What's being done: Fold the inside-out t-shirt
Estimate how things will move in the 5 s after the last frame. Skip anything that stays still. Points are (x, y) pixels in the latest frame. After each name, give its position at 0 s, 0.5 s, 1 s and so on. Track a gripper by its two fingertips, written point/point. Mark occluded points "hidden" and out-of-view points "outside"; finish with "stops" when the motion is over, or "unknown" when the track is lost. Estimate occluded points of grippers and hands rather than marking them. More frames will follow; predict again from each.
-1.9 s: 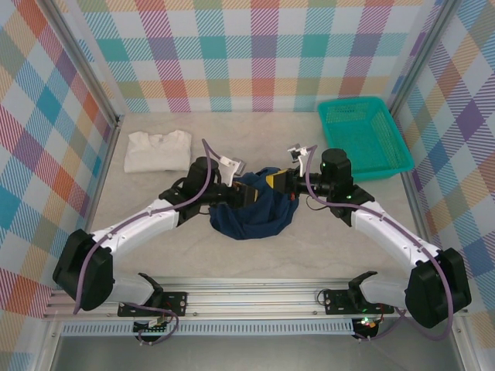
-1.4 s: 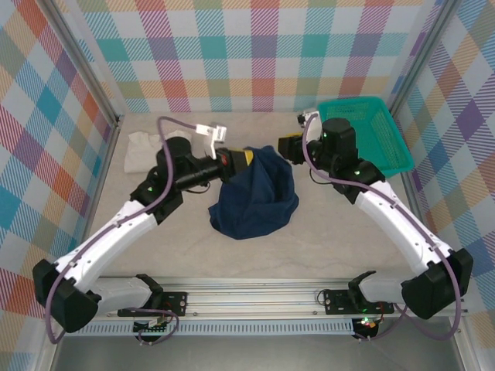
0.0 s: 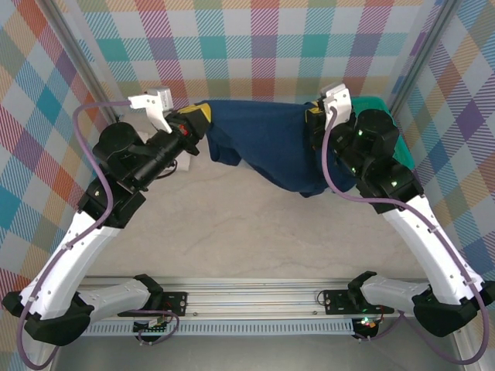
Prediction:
navy printed t-shirt: (283, 141) (274, 165) (265, 188) (261, 185) (265, 204) (268, 216) stops
robot's left gripper: (207, 106)/(207, 106) (230, 137)/(230, 137) (224, 139)/(225, 139) (213, 137)/(213, 137) (199, 160)/(199, 160) (211, 184)/(211, 184) (209, 183)/(209, 183) (202, 183)/(205, 183) (214, 197)/(230, 199) (246, 195)/(247, 195) (245, 195)/(245, 195)
robot's right gripper: (311, 105)/(311, 105) (282, 174)/(295, 166) (252, 227)/(266, 213) (270, 201)/(270, 201) (301, 185)/(301, 185) (264, 218)/(273, 207) (250, 225)/(253, 217) (250, 196)/(250, 196) (250, 180)/(250, 180) (258, 180)/(265, 179) (256, 214)/(270, 202)

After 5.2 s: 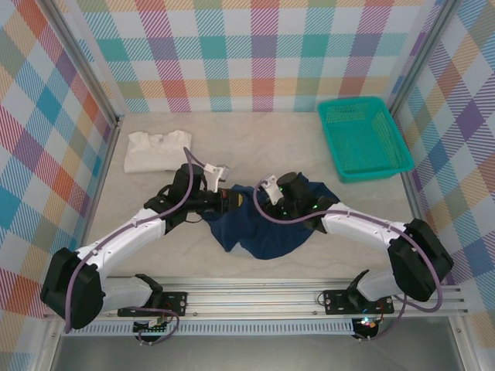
robot's left gripper: (241, 198)/(241, 198) (212, 194)/(224, 194) (230, 200)/(243, 205) (250, 199)/(251, 199) (250, 209)/(250, 209) (250, 211)/(250, 211) (244, 206)/(244, 206) (223, 202)/(232, 205) (237, 208)/(246, 212) (253, 203)/(260, 203) (253, 197)/(253, 197)
robot's right gripper: (261, 206)/(264, 204) (255, 193)/(256, 193) (257, 191)/(257, 191) (265, 195)/(265, 195) (275, 202)/(284, 197) (264, 215)/(271, 209) (262, 210)/(262, 210) (258, 194)/(258, 194) (258, 190)/(258, 190) (258, 189)/(258, 189) (264, 189)/(264, 189)

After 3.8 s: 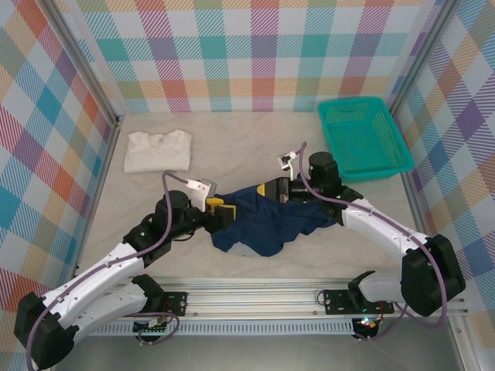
robot's left gripper: (223, 202)/(235, 209) (250, 207)/(260, 207) (254, 200)/(257, 200) (252, 203)/(252, 203) (251, 205)/(251, 205) (249, 204)/(249, 204) (230, 202)/(239, 205) (235, 201)/(247, 212) (232, 235)/(232, 235) (212, 240)/(225, 242) (224, 226)/(239, 232)
robot's right gripper: (258, 190)/(258, 190) (258, 189)/(258, 189) (258, 189)/(258, 189) (276, 187)/(276, 187) (269, 206)/(276, 201) (258, 204)/(260, 202) (256, 198)/(256, 198) (249, 196)/(249, 196) (254, 204)/(260, 200) (249, 228)/(258, 225) (245, 222)/(245, 222)

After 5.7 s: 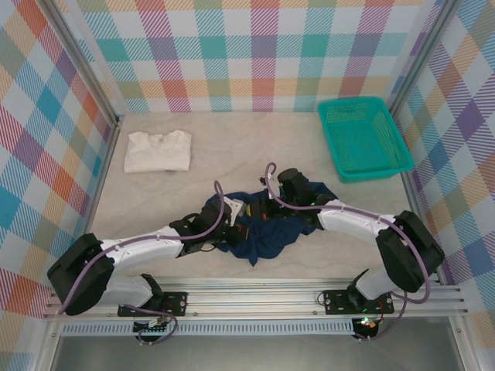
robot's left gripper: (245, 230)/(245, 230) (235, 224)/(235, 224) (228, 222)/(228, 222) (210, 217)/(220, 218) (221, 220)/(233, 223) (238, 213)/(239, 213) (242, 214)/(242, 214) (242, 215)/(242, 215) (233, 213)/(233, 213) (223, 211)/(234, 212) (243, 218)/(255, 224)
robot's right gripper: (248, 210)/(248, 210) (251, 218)/(258, 214) (247, 219)/(248, 219) (249, 212)/(249, 212) (251, 213)/(251, 213) (267, 213)/(269, 212) (254, 231)/(261, 224) (251, 236)/(256, 231) (258, 224)/(259, 224) (270, 217)/(270, 217) (270, 216)/(270, 216)

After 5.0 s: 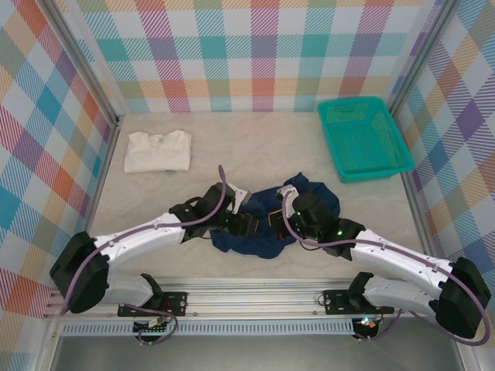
navy printed t-shirt: (271, 216) (271, 216) (271, 216) (271, 216) (271, 216) (271, 216) (271, 216) (271, 216) (270, 216) (256, 154) (260, 188)
robot's left gripper: (243, 218)/(255, 224) (240, 218)/(240, 218) (221, 215)/(221, 215) (223, 213)/(223, 213) (209, 214)/(215, 214) (199, 221)/(214, 219) (209, 223)/(221, 219) (198, 192)/(217, 187) (217, 198)/(219, 198) (212, 139)/(213, 139) (206, 176)/(206, 176)
robot's right gripper: (270, 216)/(270, 216) (273, 213)/(273, 213) (278, 215)/(278, 215) (265, 226)/(268, 224) (247, 232)/(253, 228) (246, 230)/(254, 225) (256, 206)/(270, 203) (269, 185)/(286, 181) (275, 191)/(278, 190) (281, 135)/(281, 135) (303, 172)/(304, 172)

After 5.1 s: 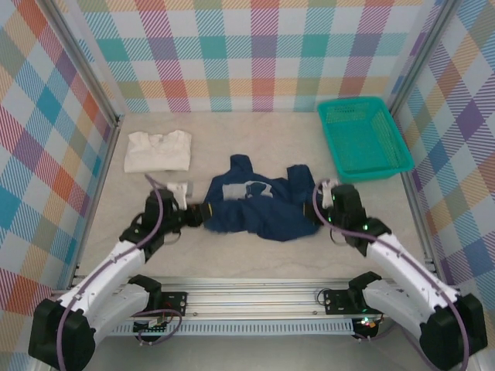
navy printed t-shirt: (262, 201) (262, 214) (262, 214) (262, 209) (262, 204) (262, 202) stops
robot's left gripper: (207, 207)/(211, 207) (201, 207)/(215, 204) (210, 226)/(219, 224) (217, 185)/(217, 185) (222, 234)/(232, 235) (227, 223)/(240, 225) (242, 220)/(249, 223) (245, 206)/(245, 206) (235, 206)/(236, 206) (224, 217)/(235, 219) (246, 219)/(257, 222)
robot's right gripper: (306, 204)/(312, 203) (273, 210)/(287, 206) (258, 207)/(261, 206) (262, 164)/(262, 164) (284, 235)/(291, 233) (257, 226)/(268, 221) (267, 230)/(279, 223) (261, 225)/(273, 214) (260, 219)/(260, 219) (257, 208)/(258, 208) (261, 201)/(261, 201)

